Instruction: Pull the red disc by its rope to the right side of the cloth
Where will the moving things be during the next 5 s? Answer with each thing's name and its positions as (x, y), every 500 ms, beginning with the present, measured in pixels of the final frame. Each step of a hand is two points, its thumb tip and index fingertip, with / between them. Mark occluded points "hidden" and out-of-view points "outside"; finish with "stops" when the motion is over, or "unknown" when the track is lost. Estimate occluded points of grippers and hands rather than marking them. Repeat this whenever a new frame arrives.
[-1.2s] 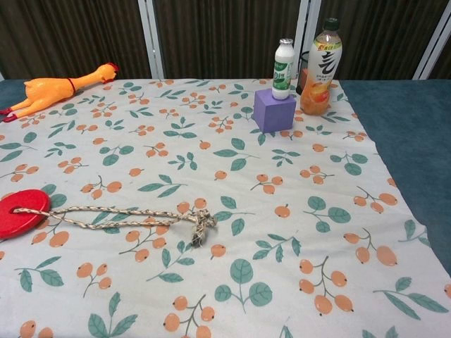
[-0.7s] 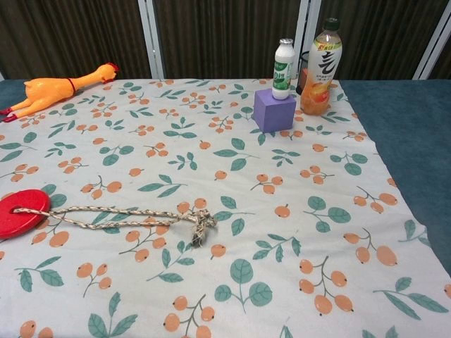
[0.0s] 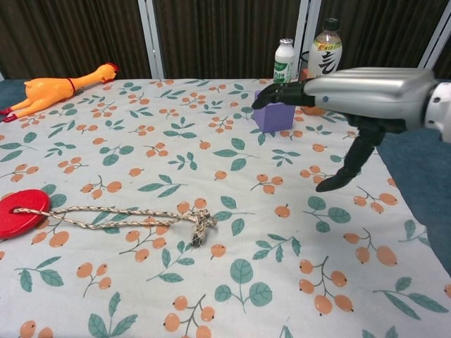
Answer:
red disc: (20, 213) (20, 213) (20, 213) (20, 213) (22, 214) (30, 214) (99, 216) (262, 204) (345, 195) (358, 194) (358, 194)
knotted beige rope: (127, 219) (127, 219) (127, 219) (127, 219) (132, 221) (142, 214) (216, 188) (354, 169) (410, 154) (407, 136) (405, 192)
five-fingered robot hand: (318, 189)/(254, 106) (260, 227)/(191, 161) (246, 249)/(181, 191) (242, 258)/(186, 207) (241, 259)/(208, 224) (238, 233)/(234, 217) (309, 184)/(316, 173) outside outside (400, 111)/(397, 101) (414, 151)/(381, 72)

